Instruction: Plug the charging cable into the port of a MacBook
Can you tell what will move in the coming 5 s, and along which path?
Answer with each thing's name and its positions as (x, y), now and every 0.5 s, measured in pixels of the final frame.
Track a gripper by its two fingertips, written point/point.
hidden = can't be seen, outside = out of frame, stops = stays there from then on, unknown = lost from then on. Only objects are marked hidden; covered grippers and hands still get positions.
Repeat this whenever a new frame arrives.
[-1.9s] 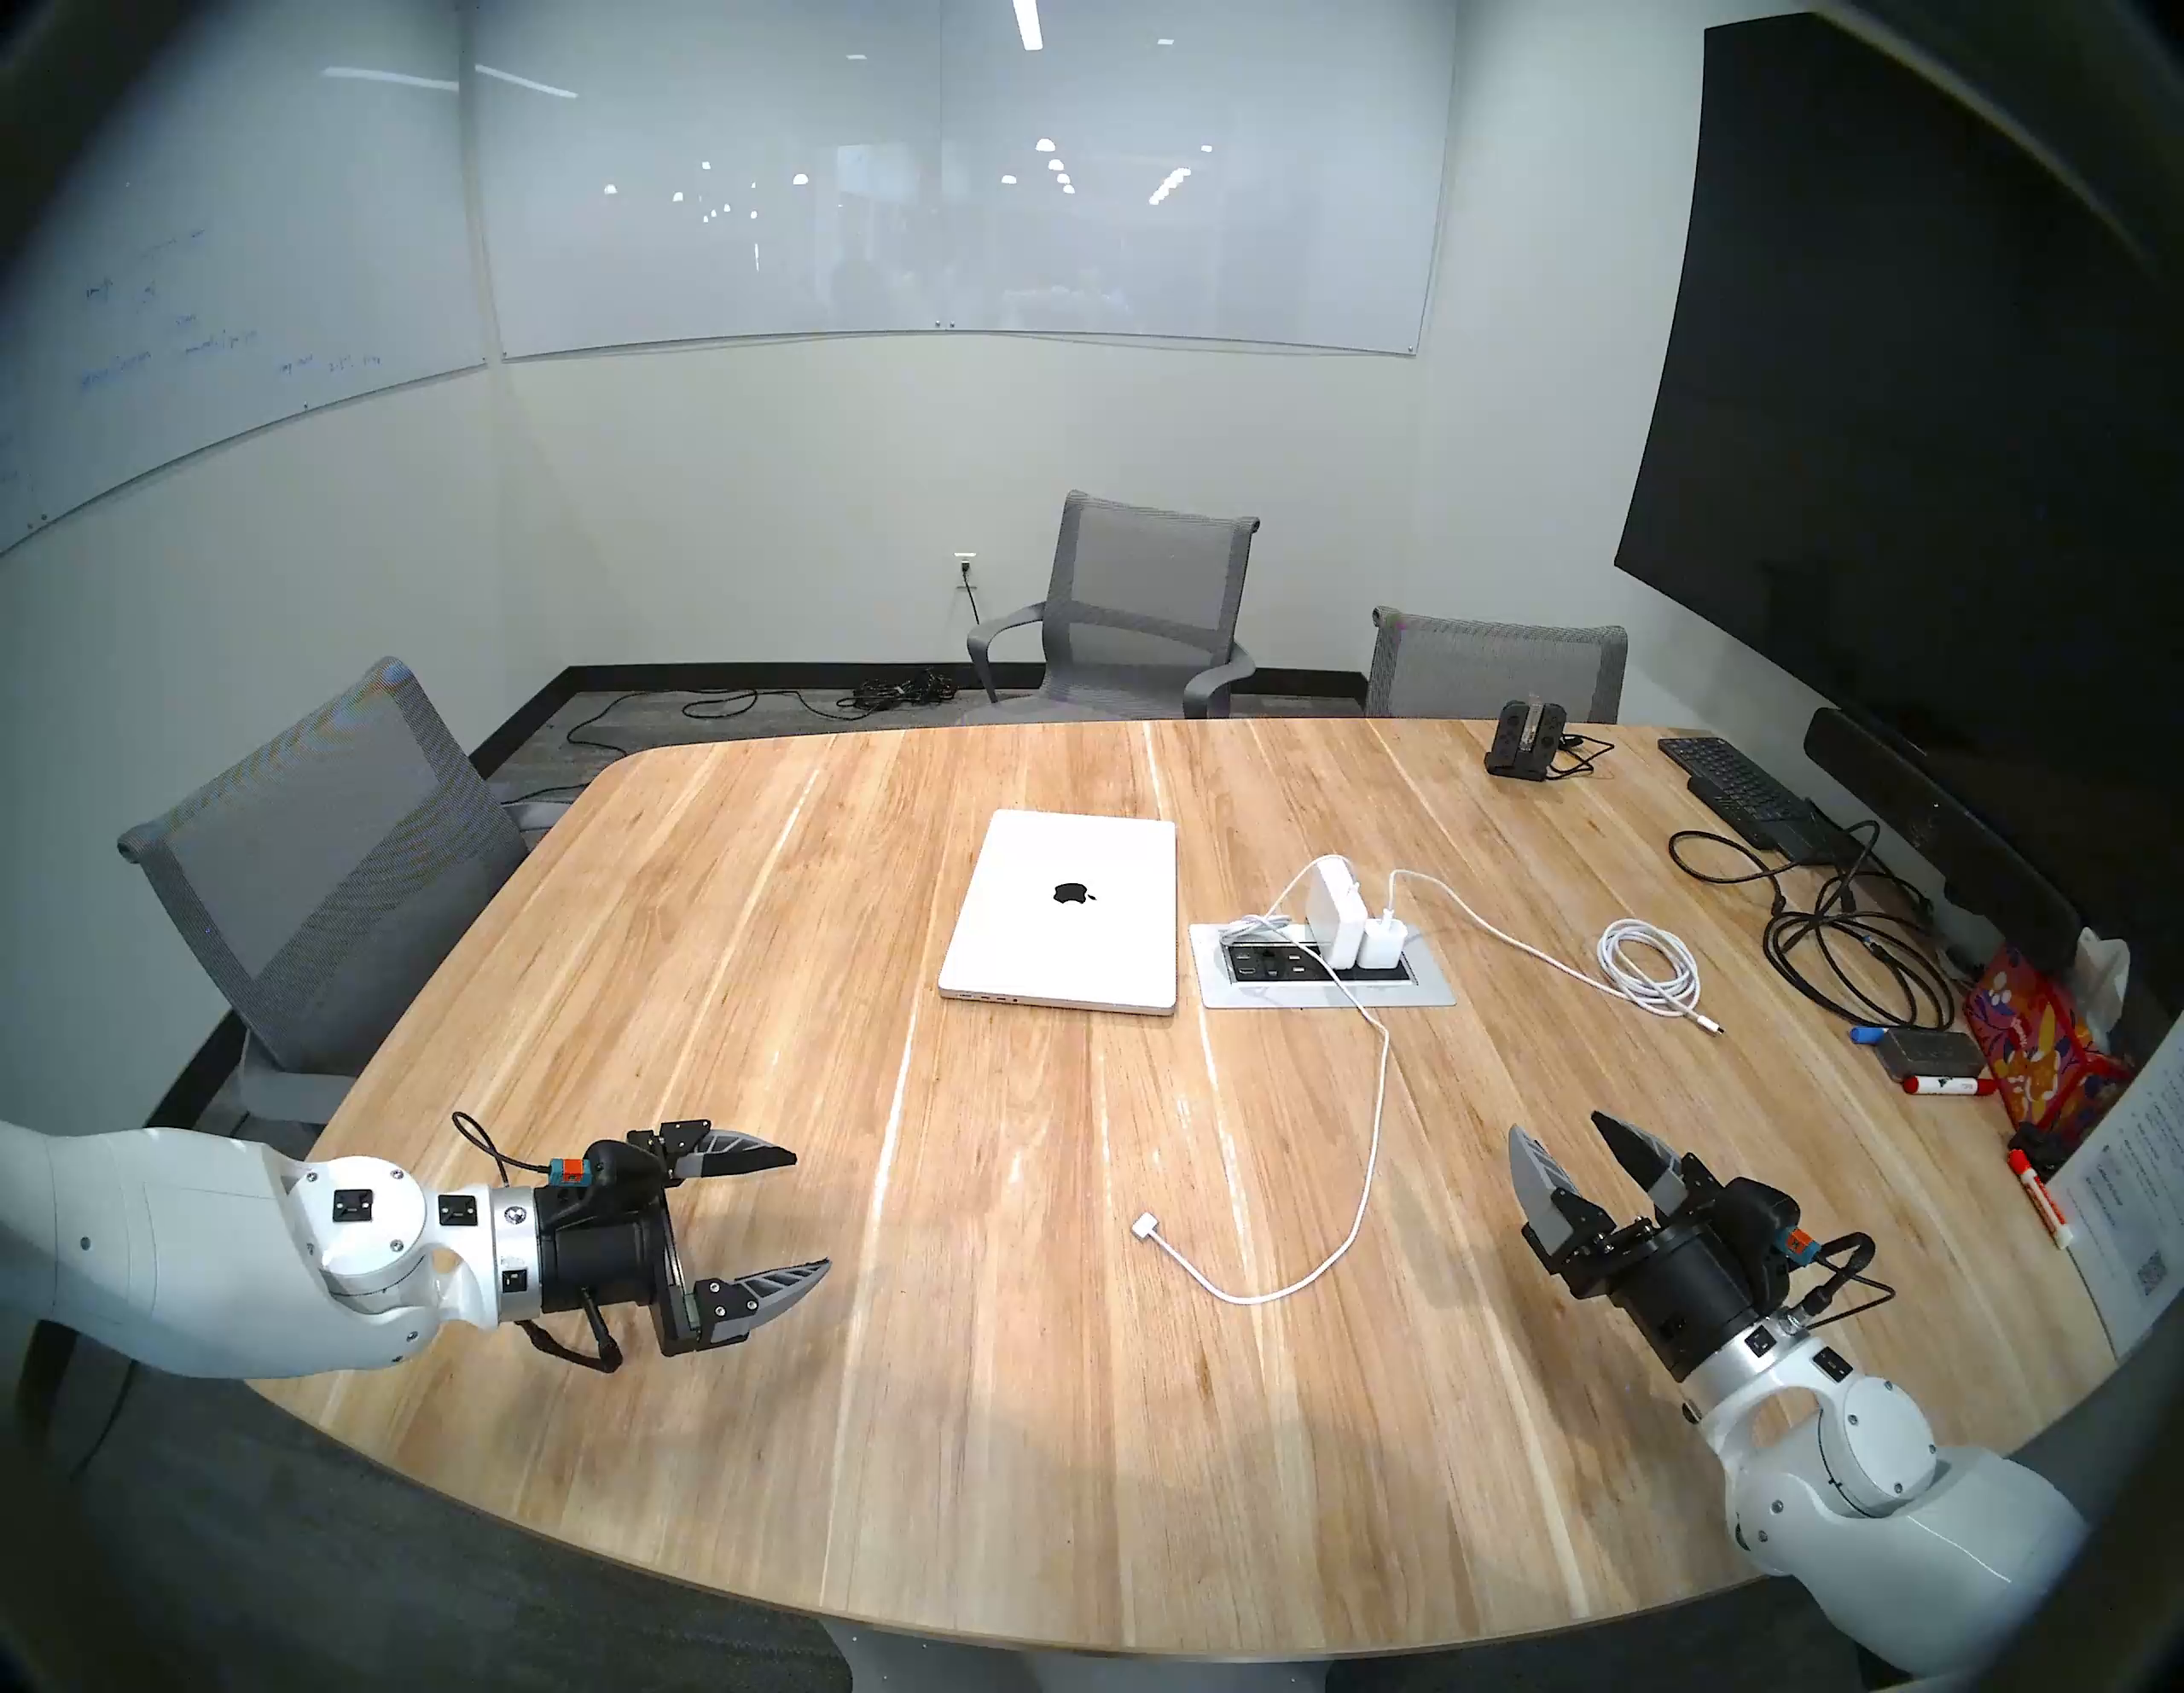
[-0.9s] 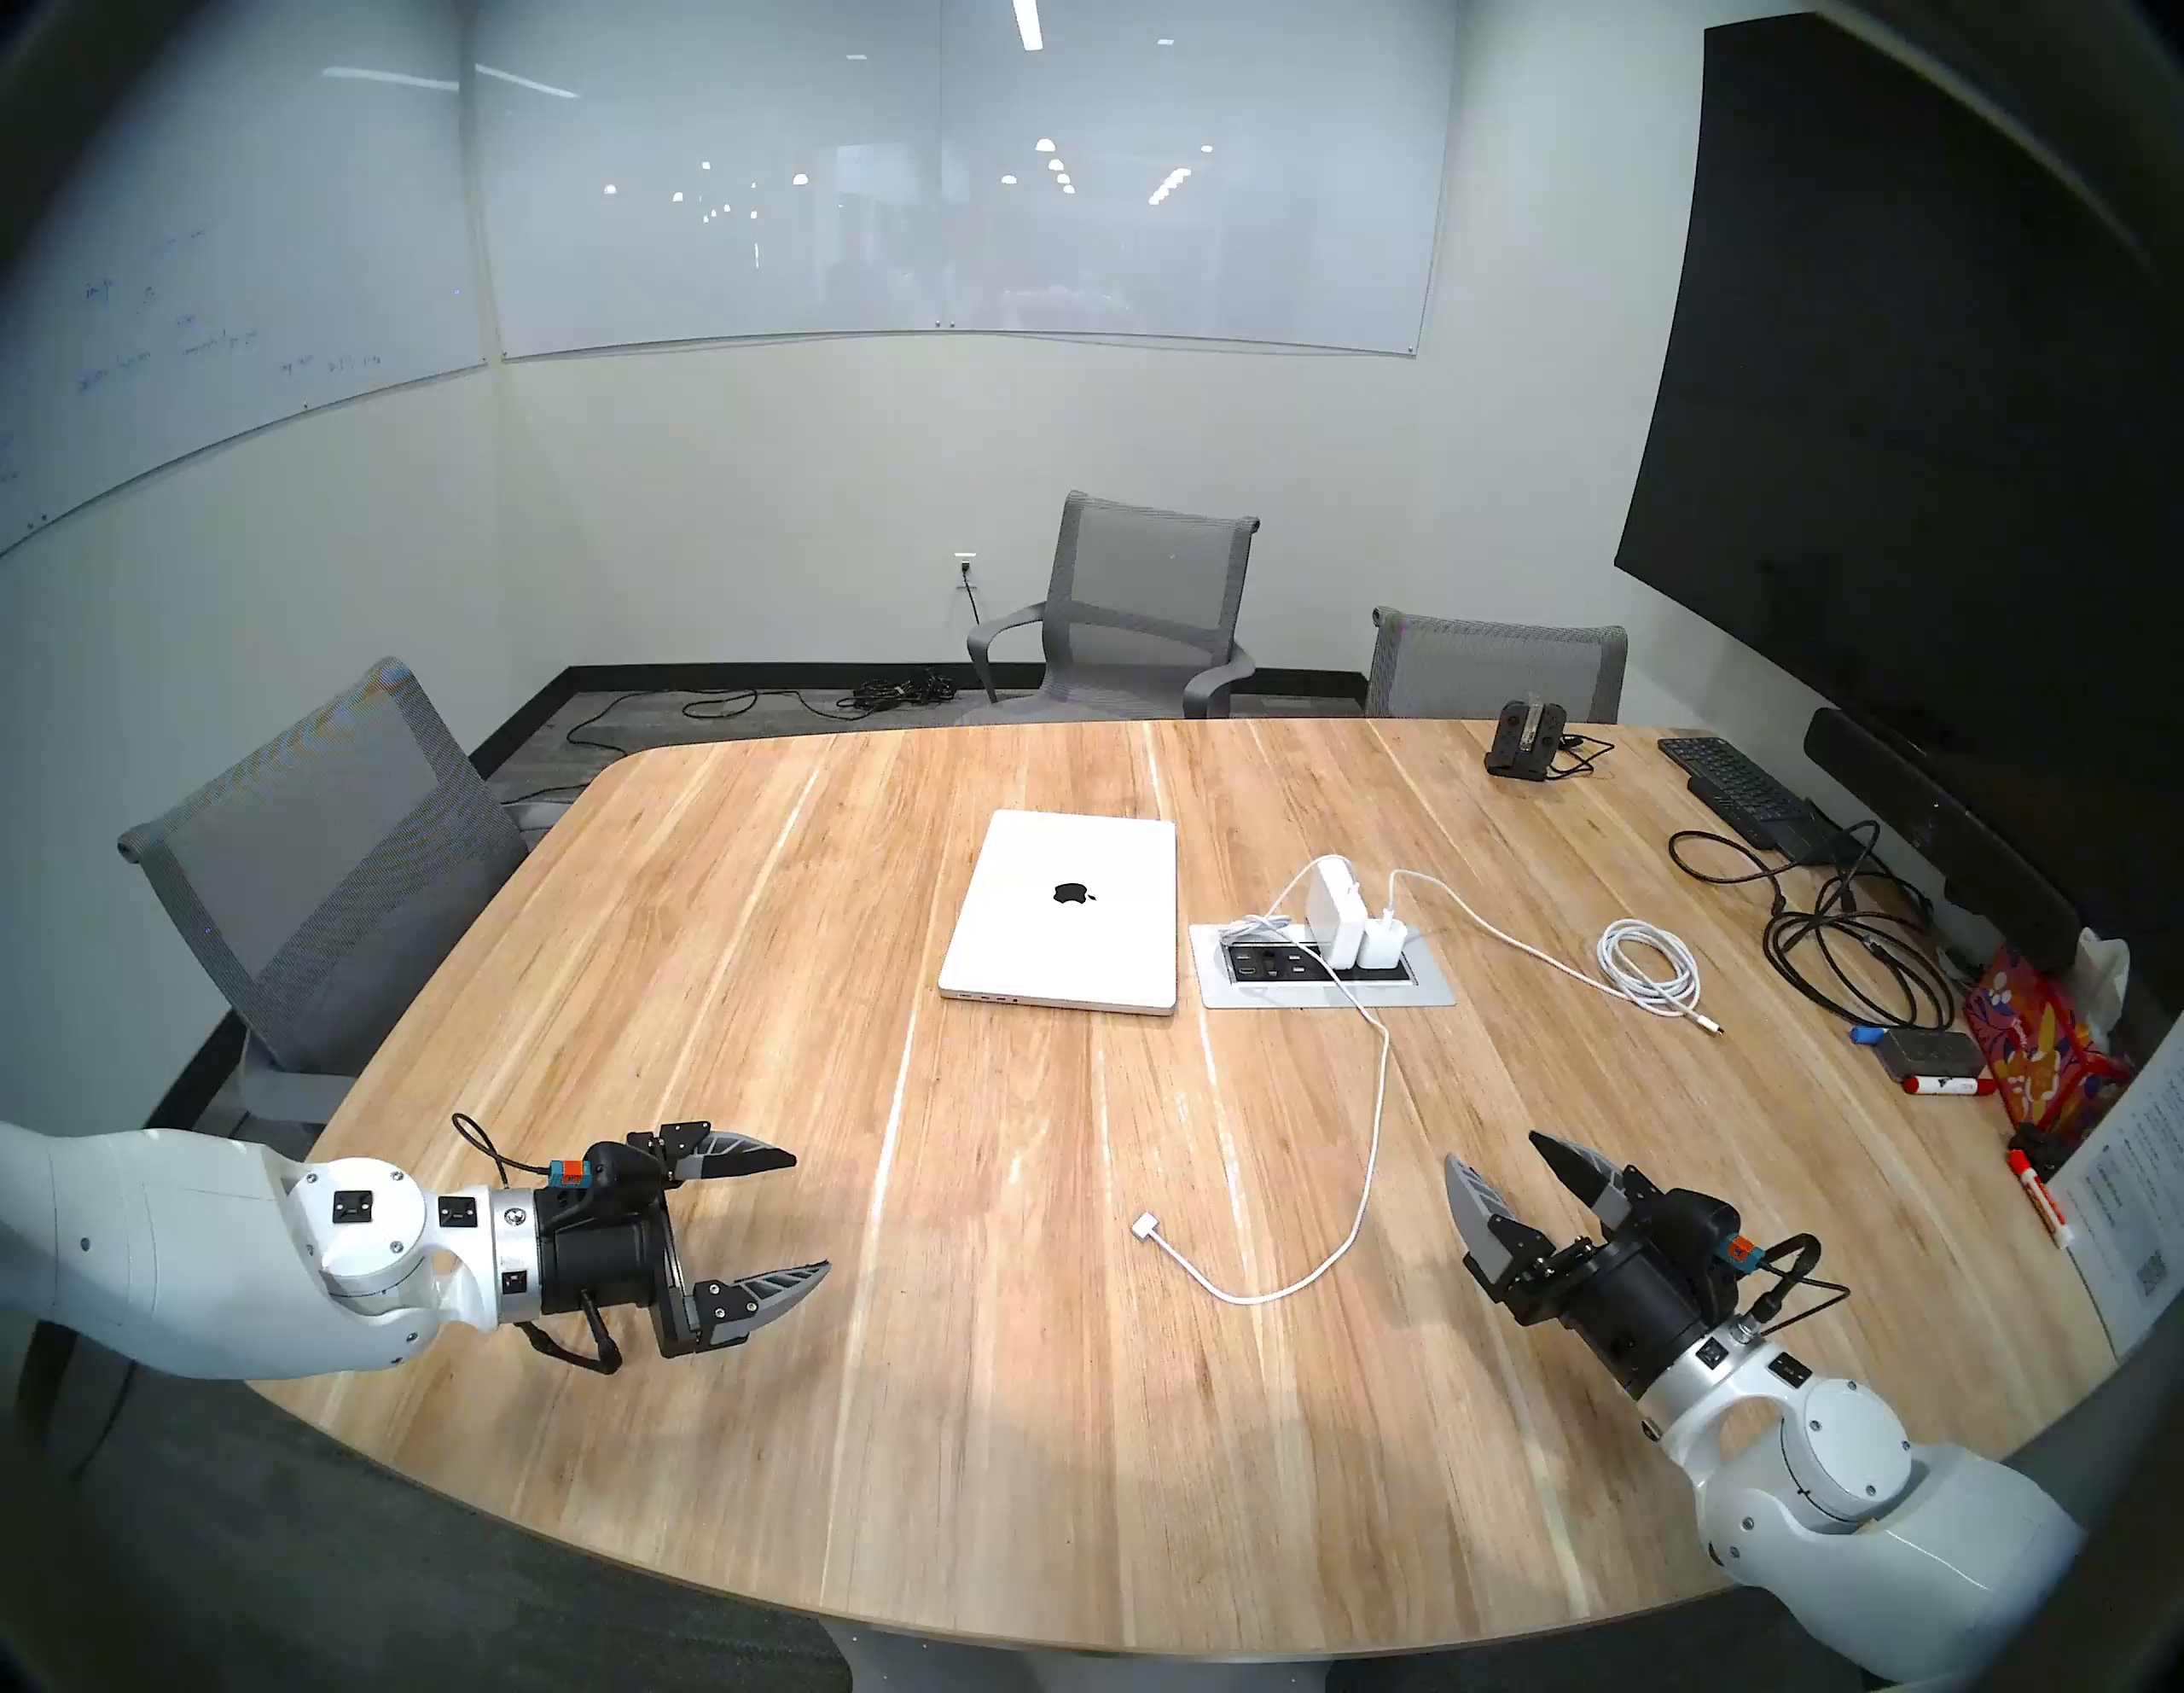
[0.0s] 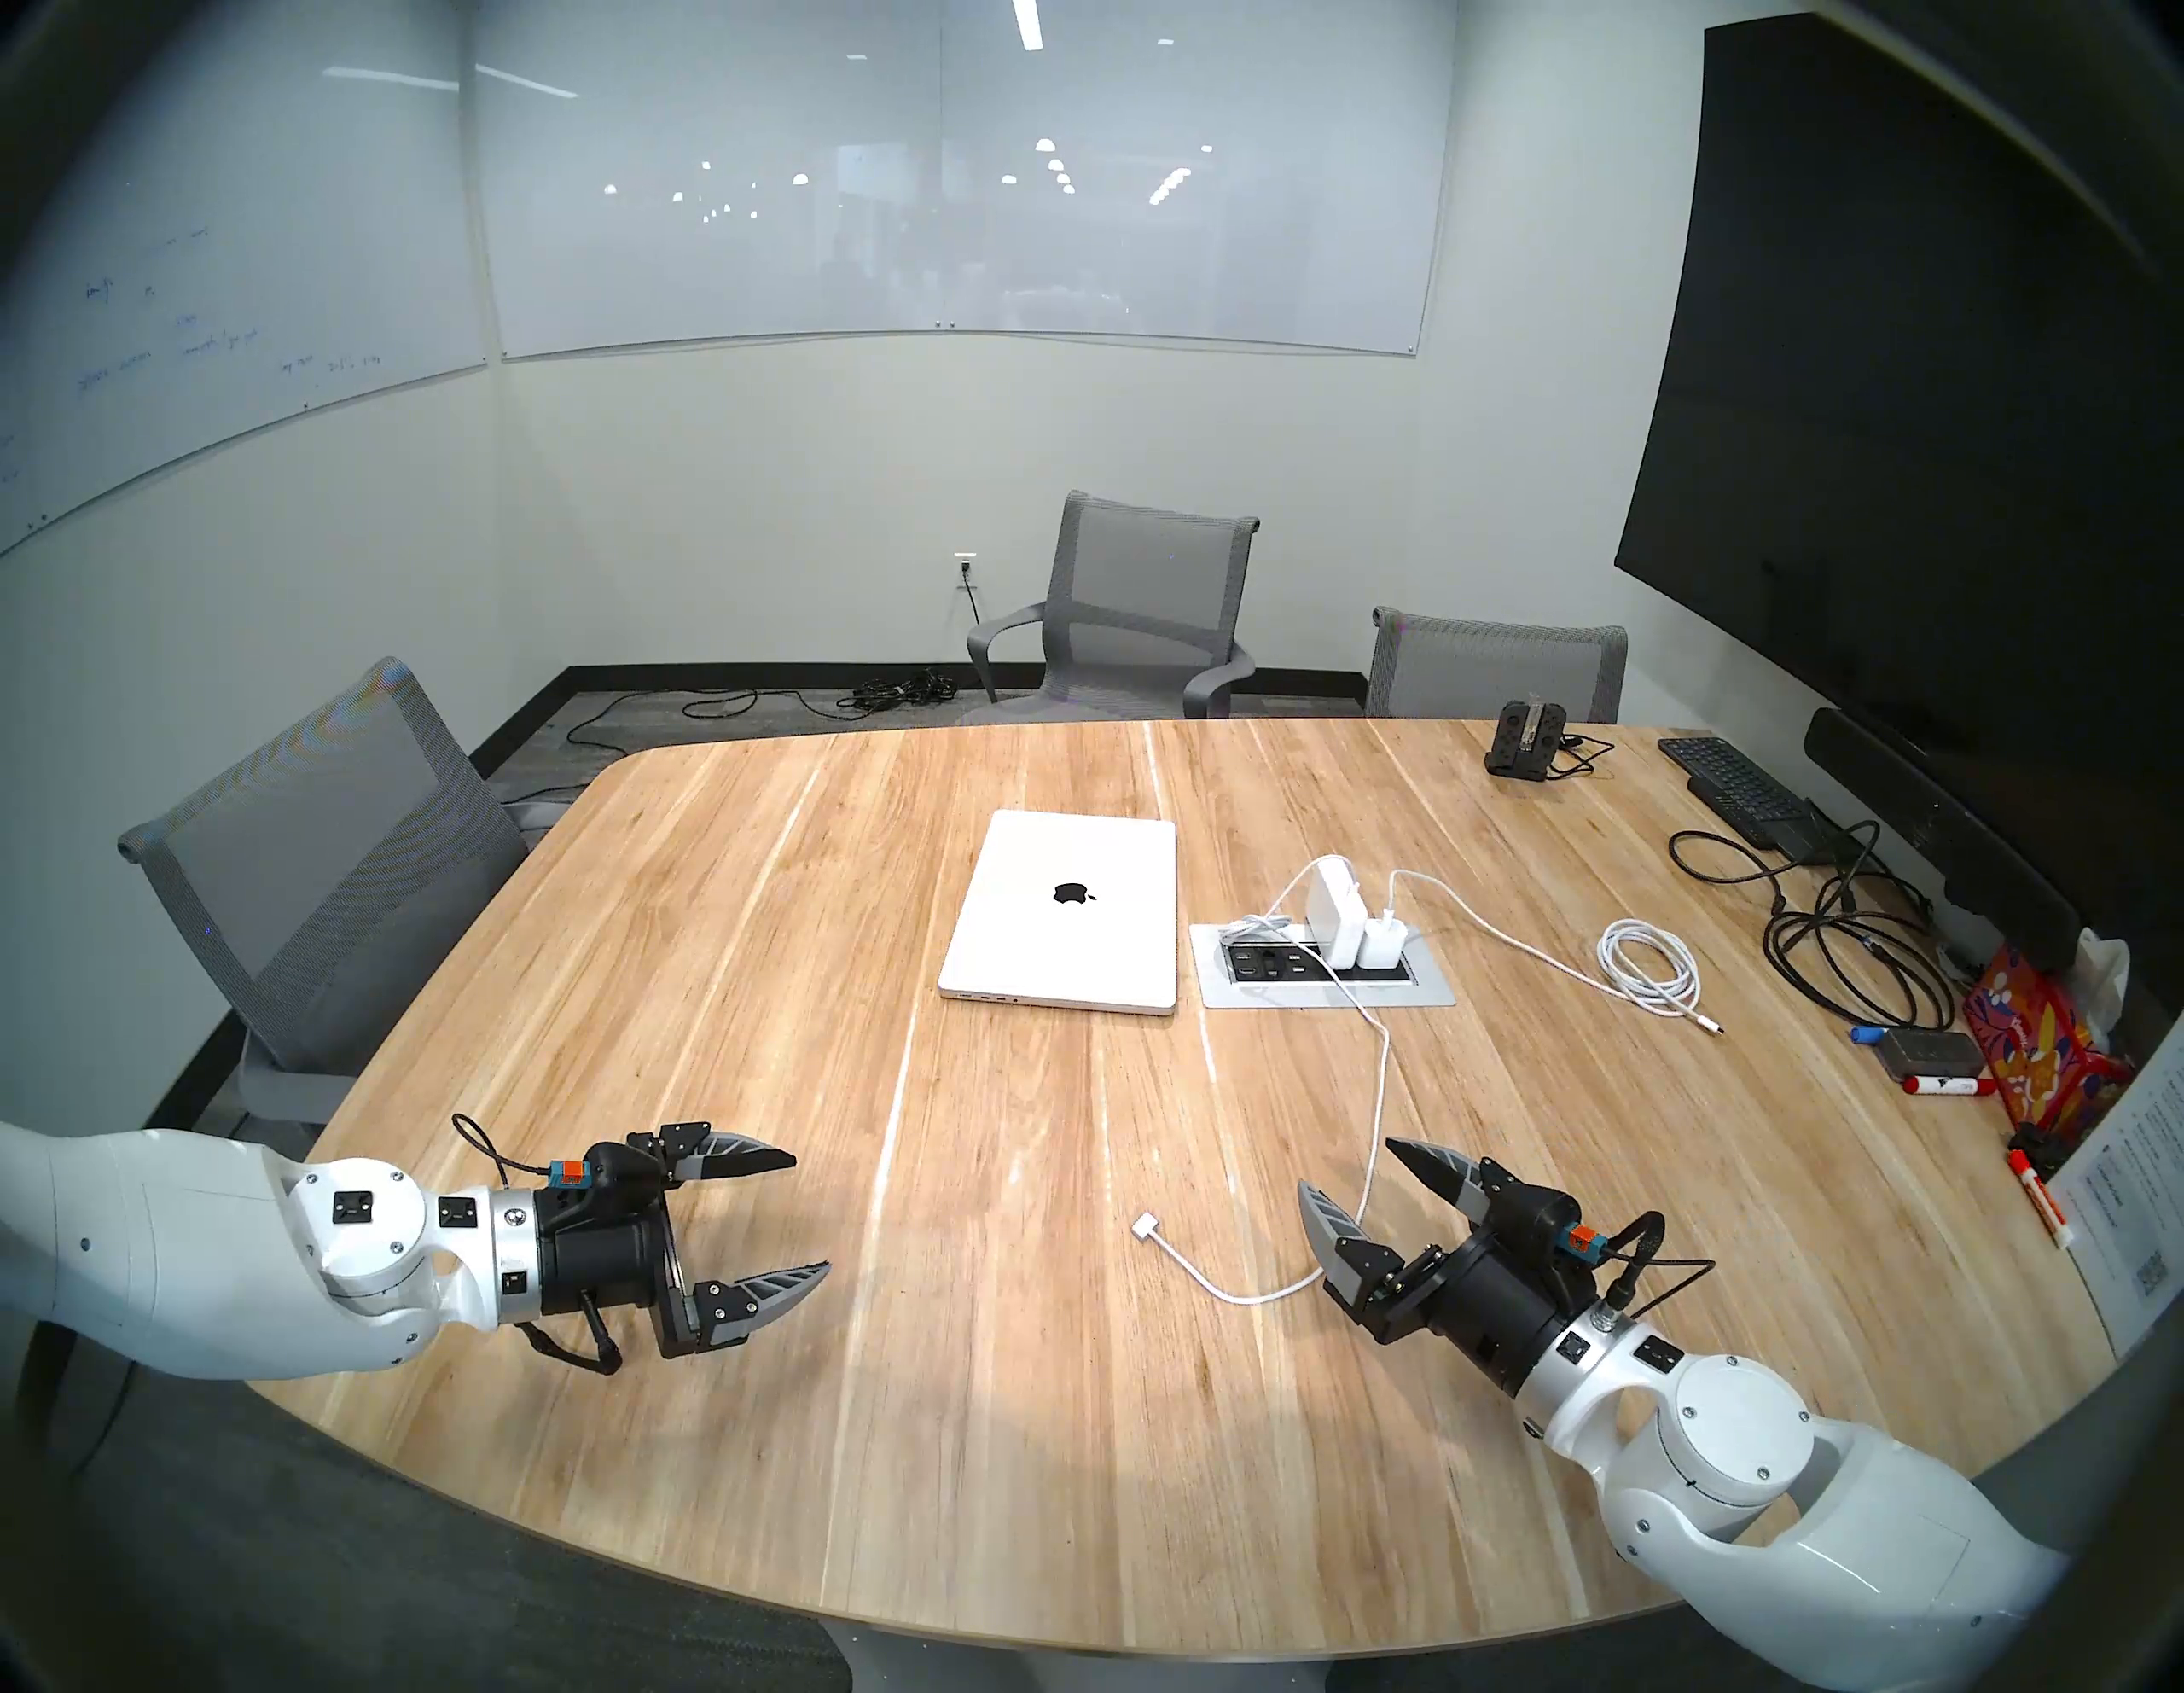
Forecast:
robot's right gripper: (1379, 1141)/(1296, 1182) (1346, 1155)/(1263, 1212) (1310, 1199)/(1231, 1269) (1288, 1203)/(1213, 1279) (1278, 1217)/(1207, 1293) (1251, 1229)/(1182, 1306) (1230, 1222)/(1165, 1299) (1234, 1194)/(1171, 1269) (1242, 1214)/(1183, 1291) (1213, 1226)/(1157, 1307) (1211, 1232)/(1158, 1318)

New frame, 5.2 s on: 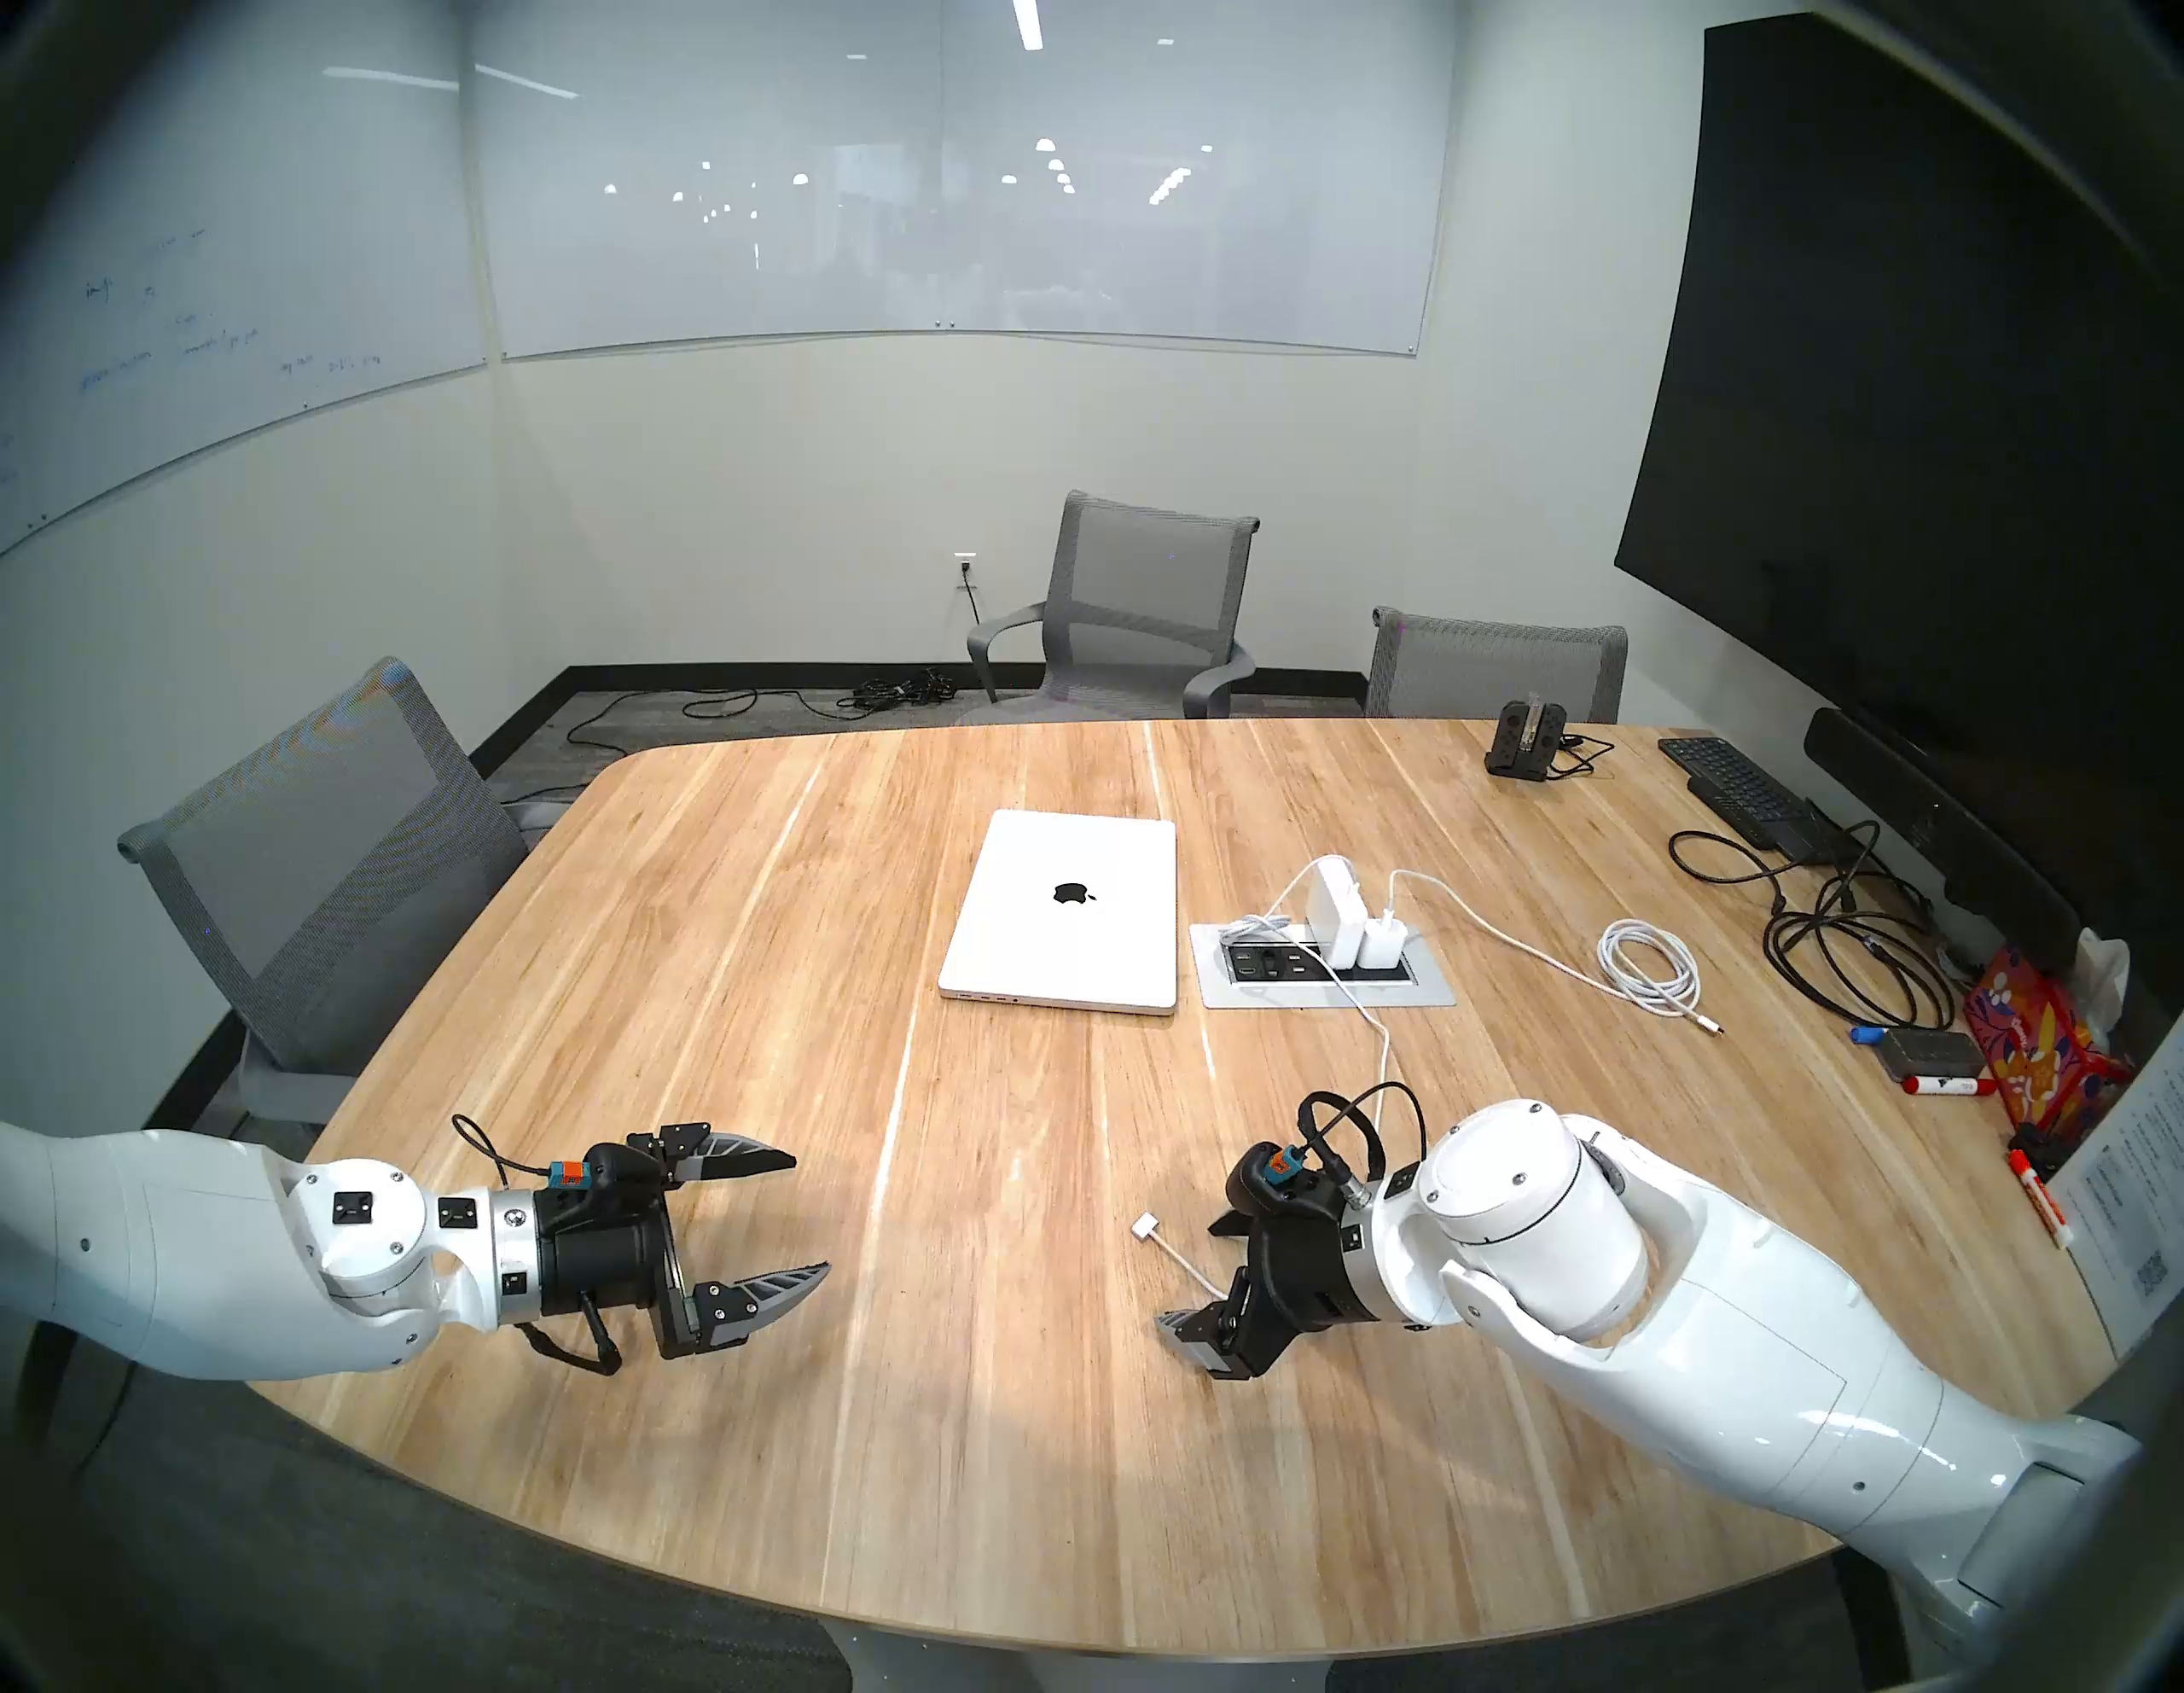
white charging cable: (1324, 1164) (1325, 1162) (1326, 1152) (1317, 1142) (1297, 1137) (1273, 1133) (1243, 1129) (1219, 1122) (1201, 1115) (1190, 1110) (1177, 1104)
robot's right gripper: (1213, 1233)/(1162, 1319) (1214, 1220)/(1171, 1295) (1188, 1228)/(1174, 1254) (1174, 1228)/(1171, 1233) (1136, 1212)/(1134, 1215) (1100, 1206)/(1098, 1208) (1045, 1195)/(1043, 1197) (1005, 1163)/(1002, 1164) (963, 1136)/(960, 1137) (960, 1117)/(957, 1117) (928, 1117)/(925, 1117)

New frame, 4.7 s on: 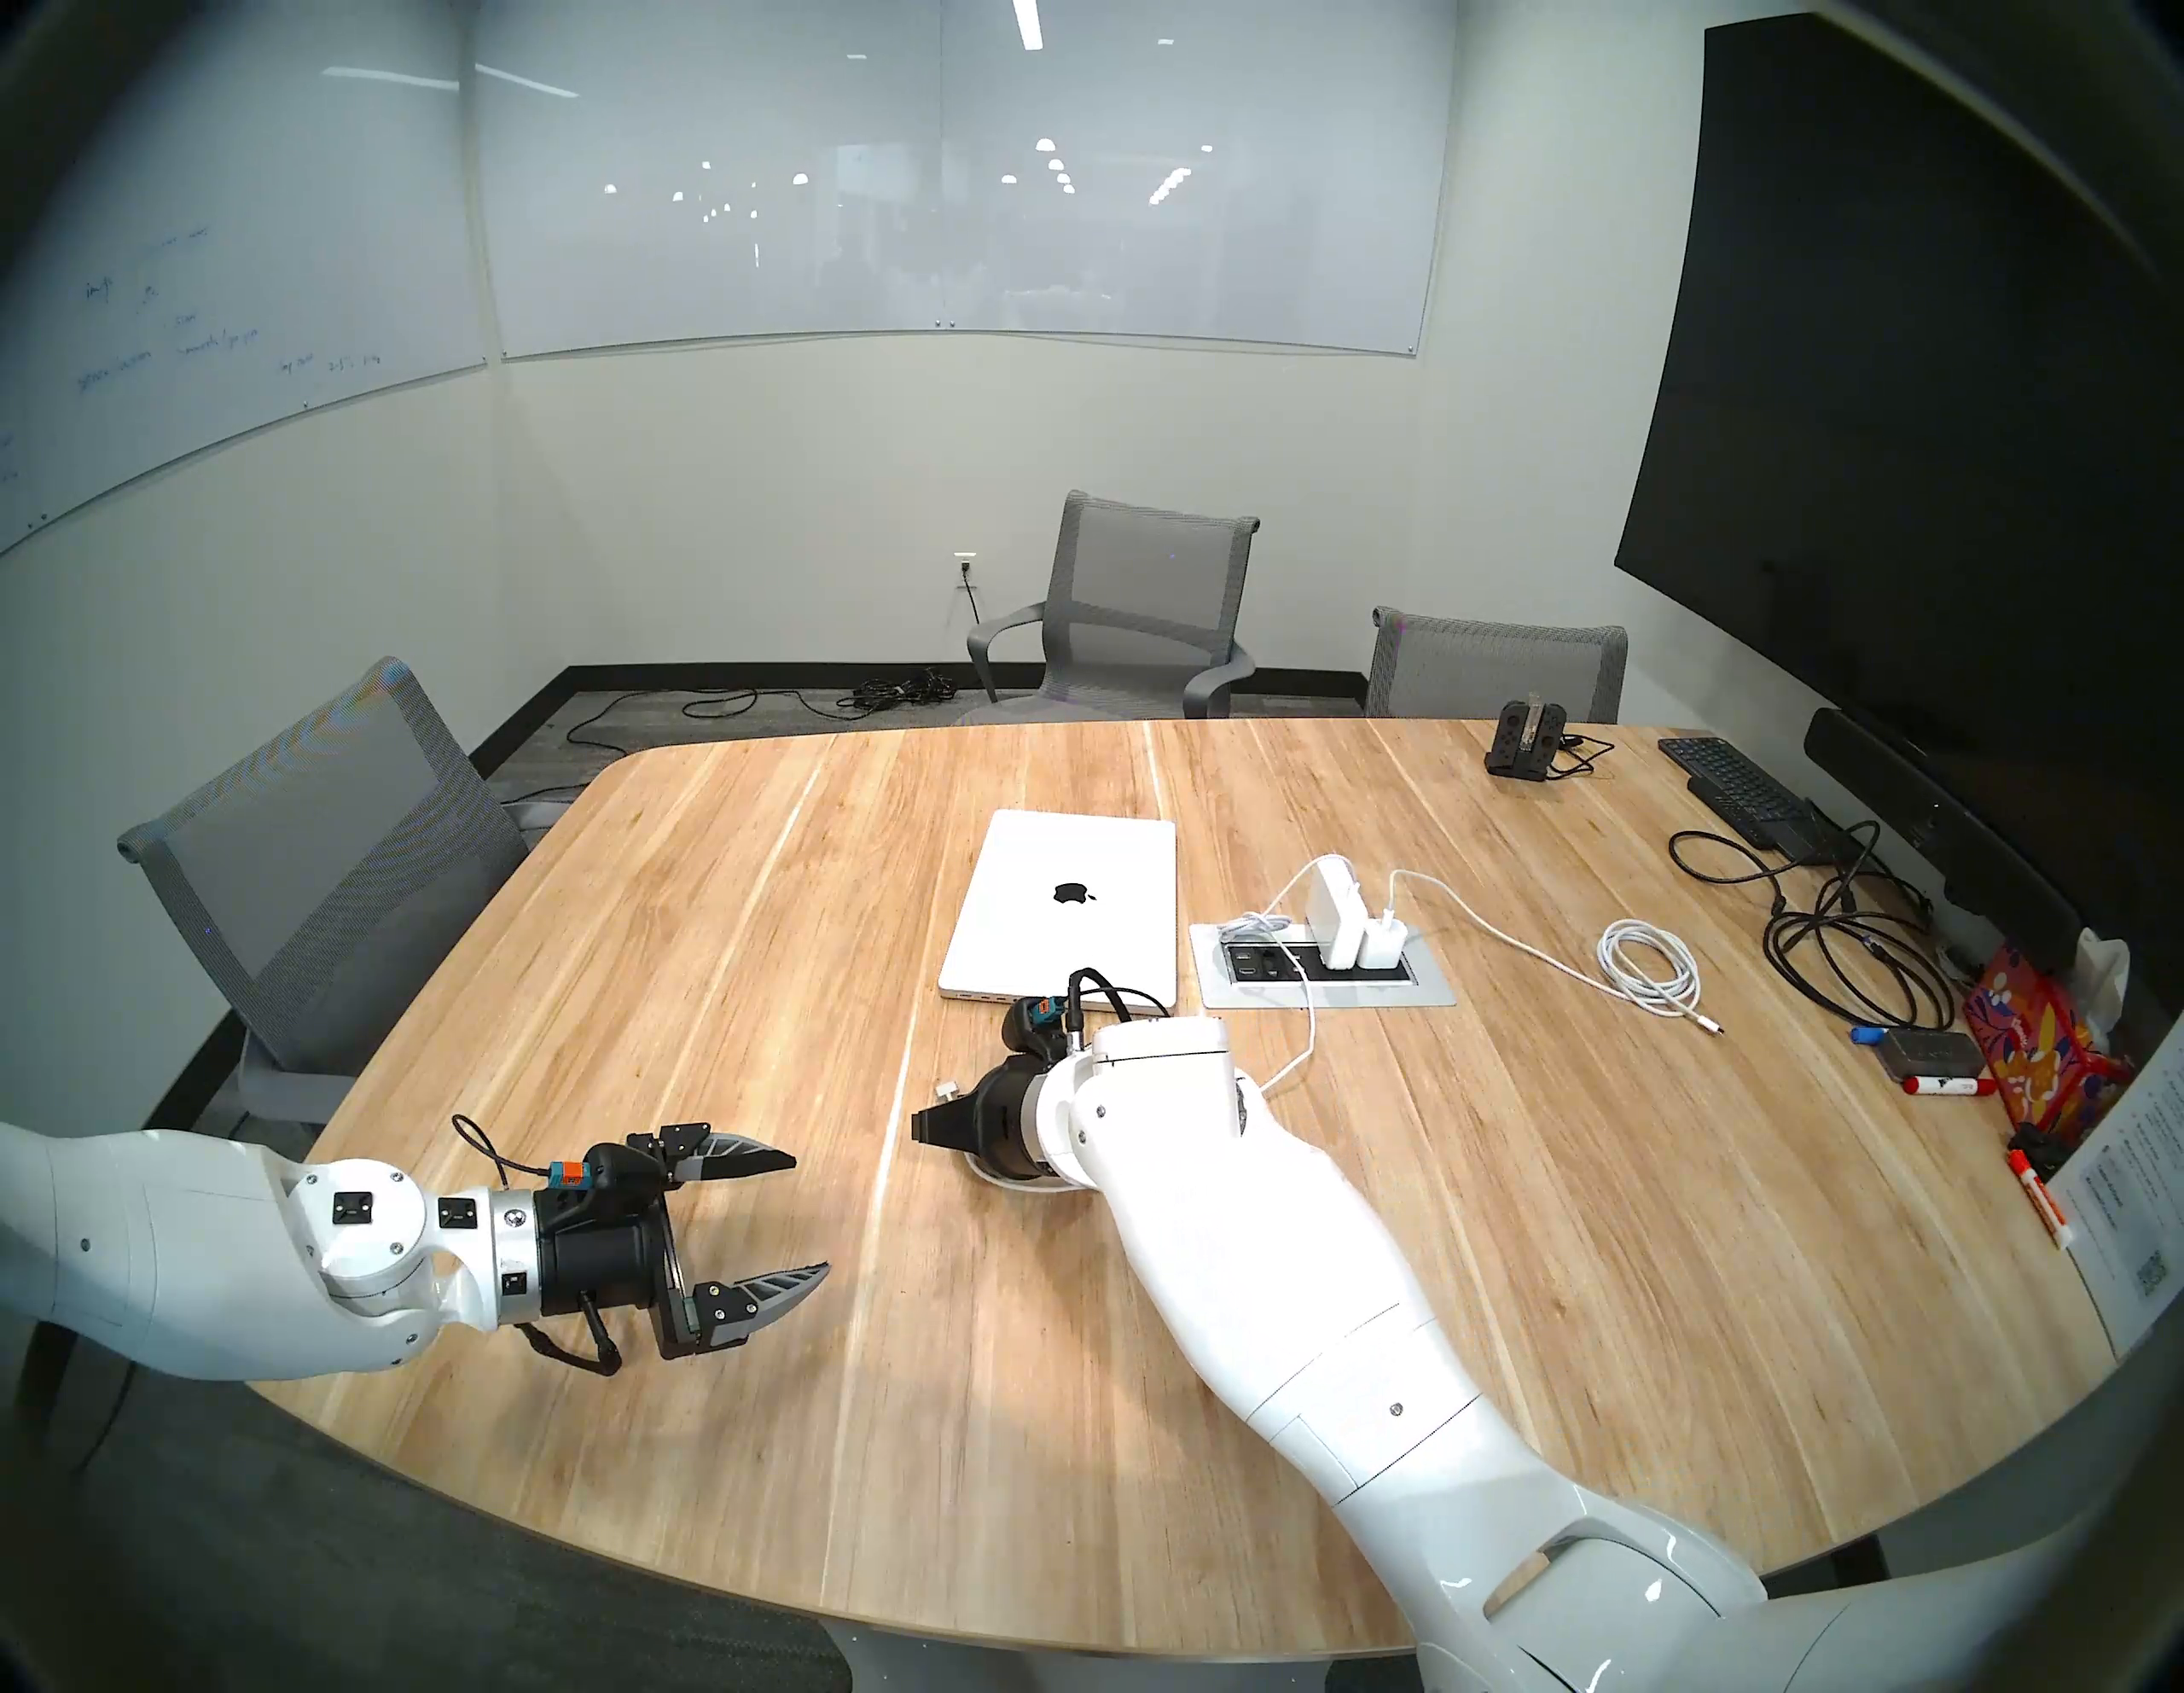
white charging cable: (1184, 1109) (1172, 1101) (1164, 1094) stops
robot's right gripper: (952, 1123)/(948, 1123) (920, 1103)/(917, 1103) (928, 1061)/(925, 1060) (932, 1051)/(929, 1050) (937, 1058)/(934, 1057) (937, 1057)/(934, 1056) (945, 1048)/(942, 1047) (952, 1038)/(949, 1038) stops

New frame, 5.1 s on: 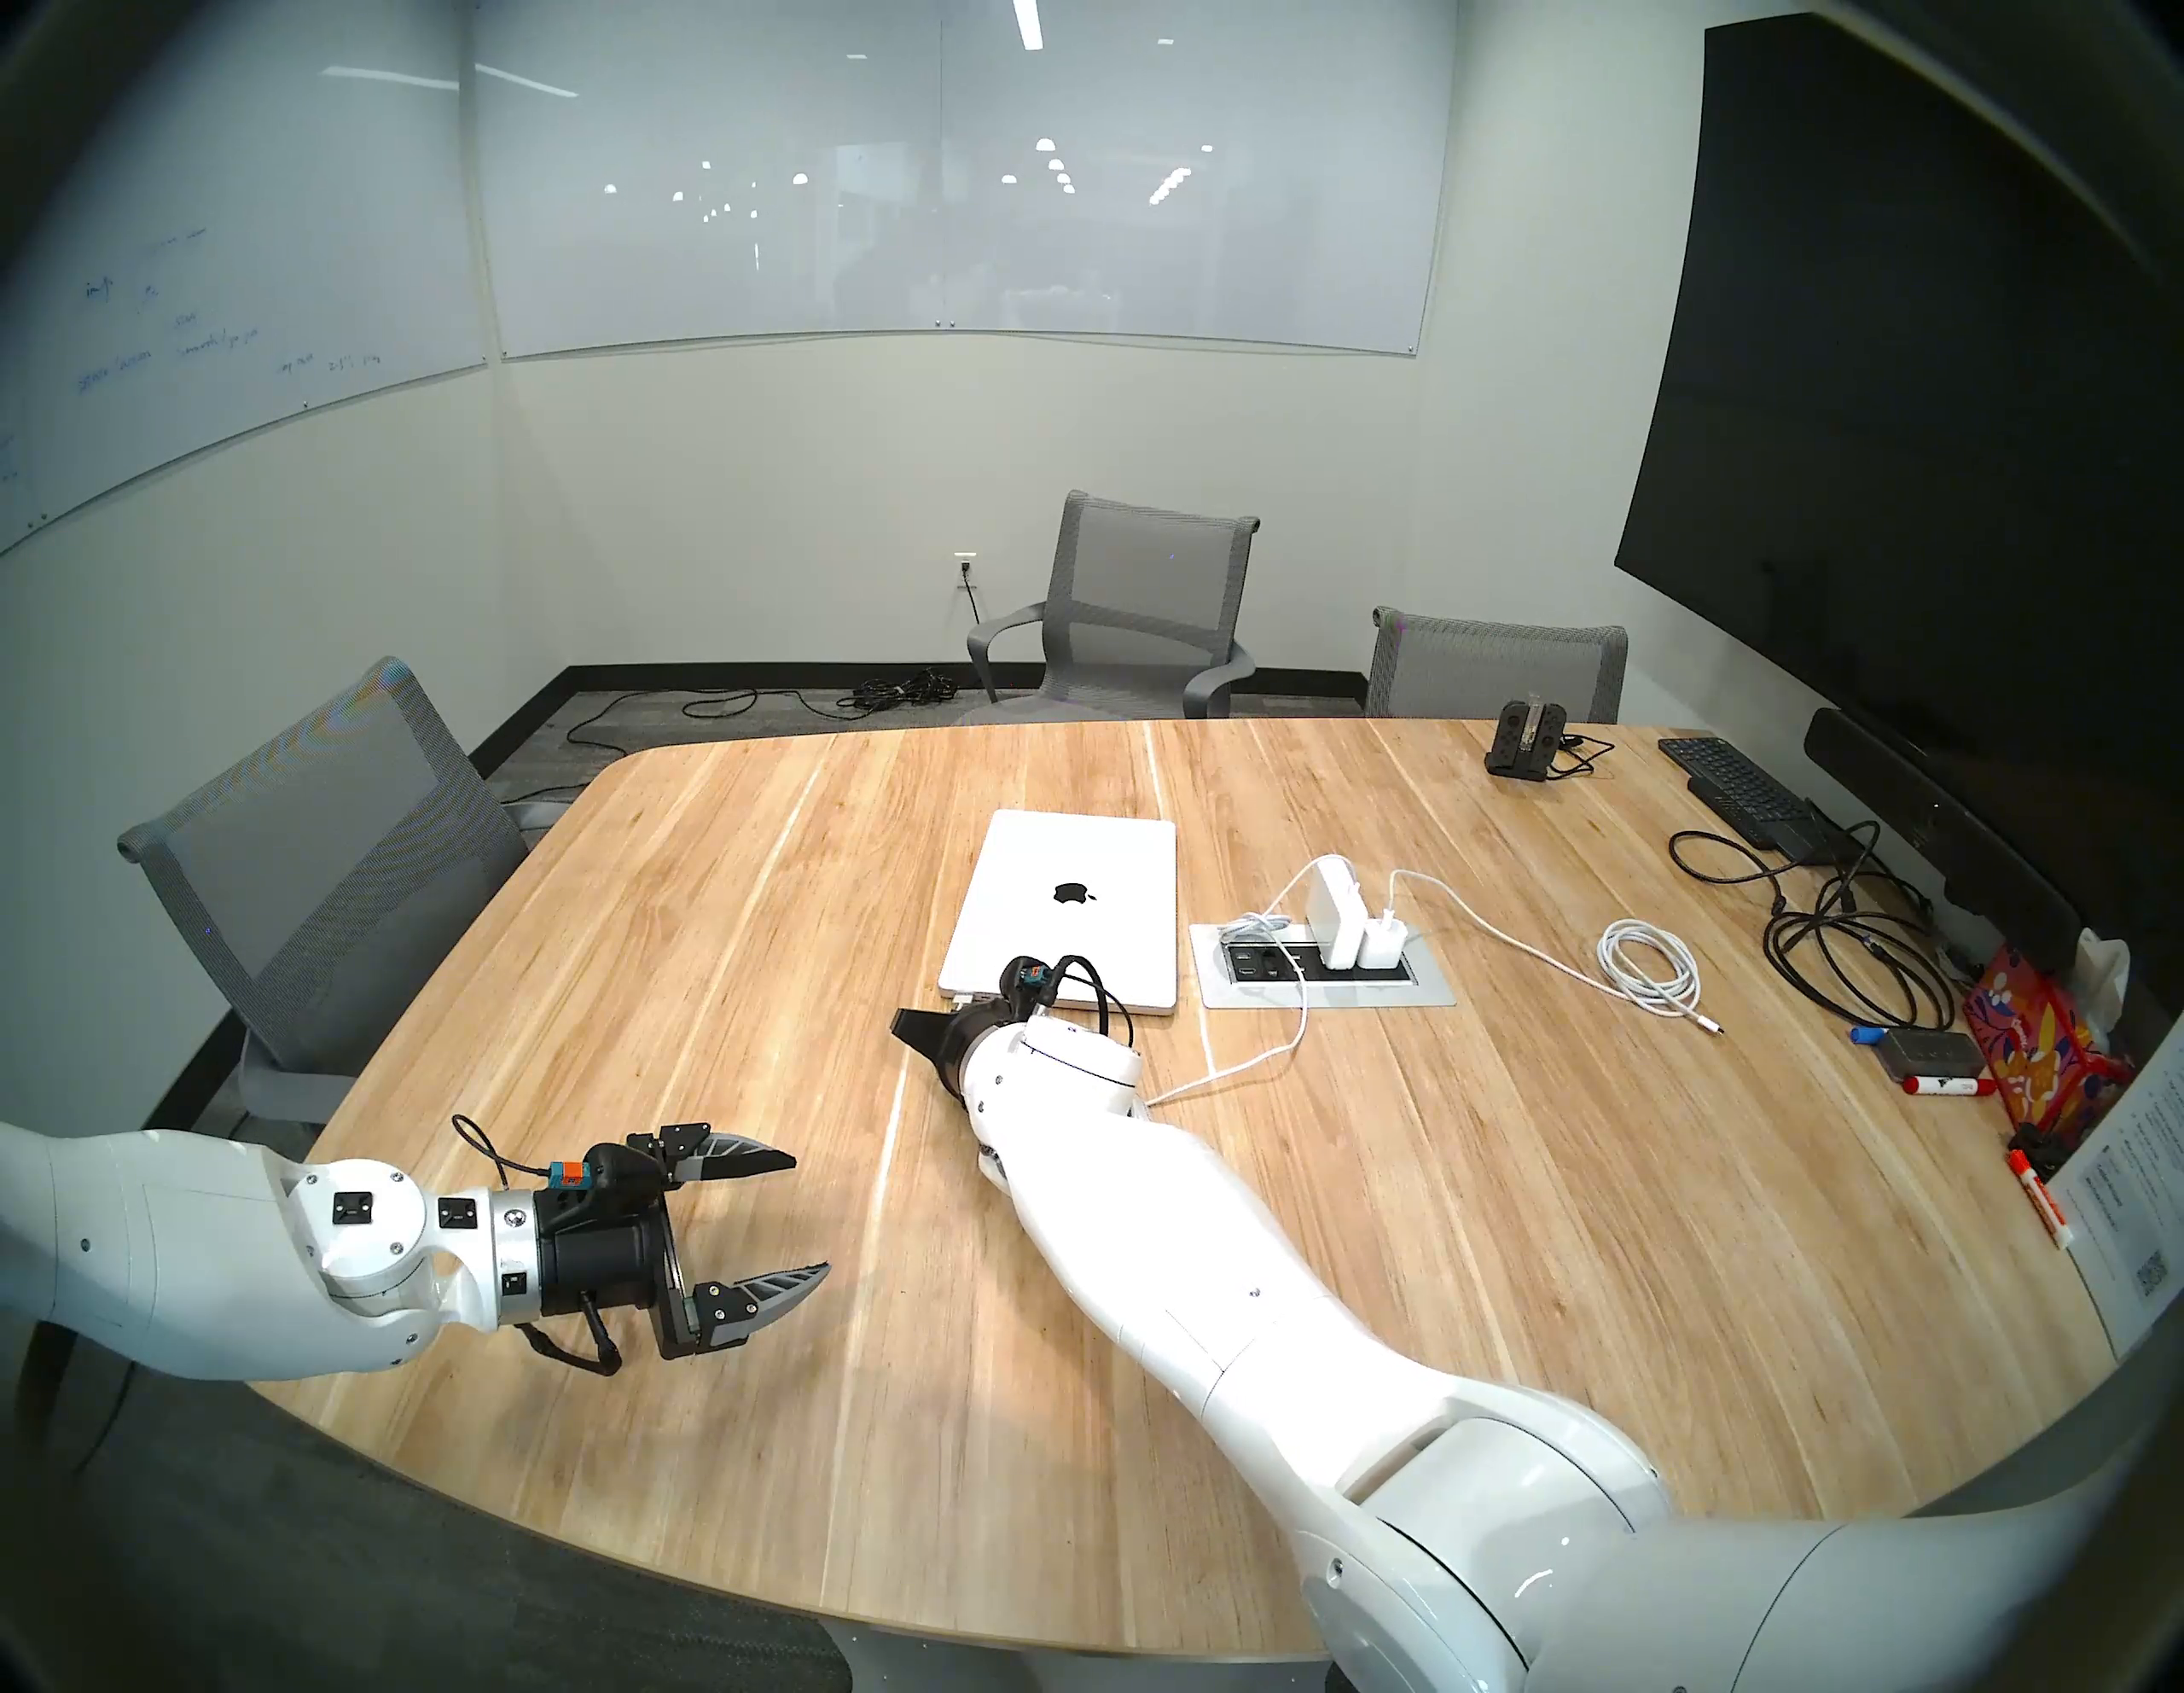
robot's right gripper: (947, 1028)/(944, 1027) (956, 1029)/(953, 1028) (957, 1035)/(953, 1035) (953, 1036)/(951, 1035) (949, 1030)/(945, 1029) (950, 1018)/(925, 1010) (985, 1023)/(913, 1000) (1001, 1034)/(926, 1016) (1032, 1053)/(950, 1046) (1051, 1053)/(967, 1060) (1094, 1050)/(1009, 1068)

